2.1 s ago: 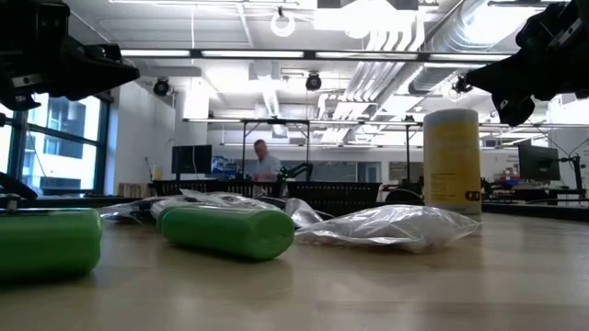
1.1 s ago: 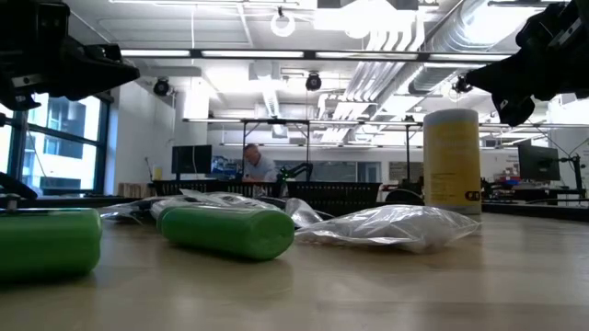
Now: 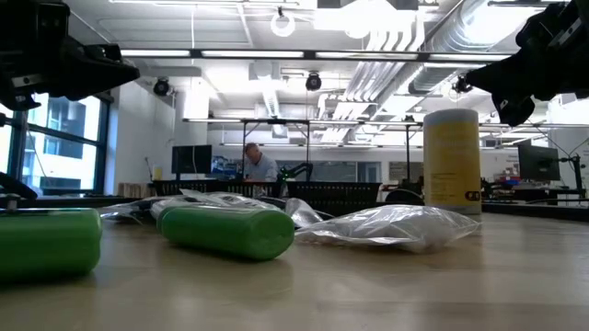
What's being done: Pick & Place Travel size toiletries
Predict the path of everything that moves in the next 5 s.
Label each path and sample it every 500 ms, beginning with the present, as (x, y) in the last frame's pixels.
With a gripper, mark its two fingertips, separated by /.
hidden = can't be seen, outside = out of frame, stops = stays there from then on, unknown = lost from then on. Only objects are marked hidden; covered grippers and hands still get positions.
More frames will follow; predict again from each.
robot's left gripper: (136, 79)/(136, 79) (136, 79)/(136, 79) (136, 79)/(136, 79) (136, 79)/(136, 79) (138, 68)/(138, 68) (160, 76)/(160, 76) (185, 82)/(185, 82) (173, 113)/(173, 113) (142, 144)/(142, 144) (114, 175)/(113, 175) (134, 165)/(99, 184)
robot's right gripper: (468, 77)/(468, 77) (468, 77)/(468, 77) (468, 79)/(468, 79) (468, 79)/(468, 79) (468, 79)/(468, 79) (465, 61)/(465, 61) (446, 61)/(446, 61) (408, 73)/(408, 73) (397, 78)/(397, 78) stops

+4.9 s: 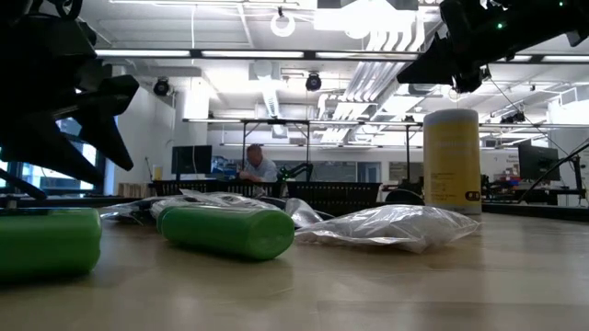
dark sleep mask in clear bag: (166, 211) (166, 211) (166, 211) (167, 205) (169, 198) (179, 169) (183, 155) (177, 171) (193, 173) (172, 191) (168, 192)
black hairbrush in clear bag: (189, 211) (189, 211) (189, 211) (188, 207) (188, 202) (195, 178) (197, 167) (190, 182) (157, 208) (152, 209) (152, 209)
clear toiletry packet with label: (232, 203) (232, 203) (232, 203) (233, 201) (234, 198) (253, 186) (259, 184) (242, 202) stops
robot's left gripper: (131, 167)/(103, 182) (142, 191)/(107, 217) (166, 191)/(145, 218) (167, 203)/(154, 219) (179, 194)/(178, 196) (197, 146)/(197, 146) (209, 109)/(209, 109) (200, 136)/(199, 136) (204, 132)/(197, 136) (199, 141)/(196, 142) (222, 110)/(210, 114)

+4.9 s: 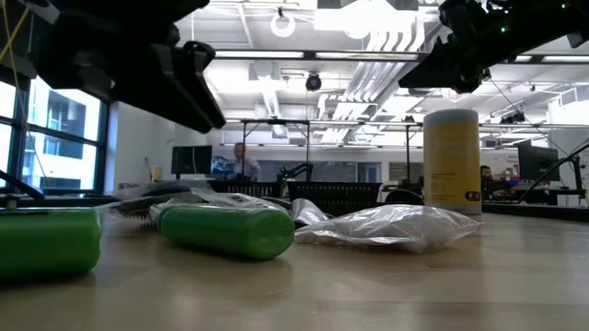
robot's left gripper: (221, 122)/(209, 126) (168, 118)/(165, 120) (174, 137)/(152, 147) (128, 172)/(102, 182) (126, 199)/(104, 213) (122, 188)/(102, 200) (126, 177)/(107, 190) (119, 183)/(99, 195) (123, 192)/(106, 206) (126, 199)/(115, 209) (123, 205)/(123, 205)

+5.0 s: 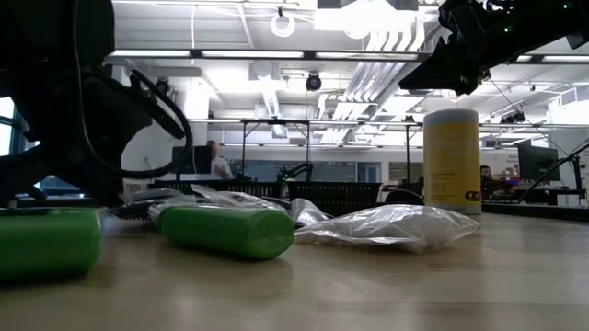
dark sleep mask in clear bag: (164, 200) (178, 177) (170, 143) (181, 121) (213, 133) (199, 159) (198, 166) hidden hidden hidden hidden
robot's left gripper: (123, 205)/(123, 205) (150, 149)/(150, 149) (161, 107)/(161, 107) (183, 91)/(183, 91) (206, 113)/(206, 113) (198, 142)/(198, 142) (198, 141)/(196, 145) (208, 129)/(204, 140) (225, 129)/(222, 137) (246, 124)/(246, 126) (262, 99)/(262, 99)

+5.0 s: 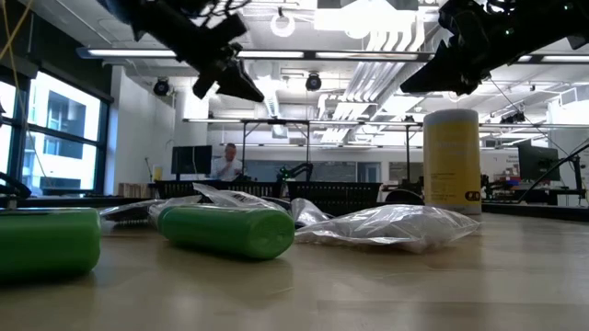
robot's left gripper: (262, 99)/(262, 99) (248, 78)/(248, 78) (250, 72)/(250, 72) (248, 77)/(248, 77) (248, 78)/(248, 78) (248, 78)/(248, 78) (248, 79)/(248, 79) (247, 79)/(247, 79) (243, 88)/(243, 88) stops
robot's right gripper: (399, 89)/(399, 89) (399, 88)/(399, 88) (399, 88)/(399, 88) (399, 88)/(399, 88) (399, 88)/(399, 88) (399, 88)/(399, 88) (402, 92)/(402, 92) (414, 96)/(414, 96) (417, 85)/(417, 85) (395, 111)/(395, 111) (369, 86)/(369, 86)

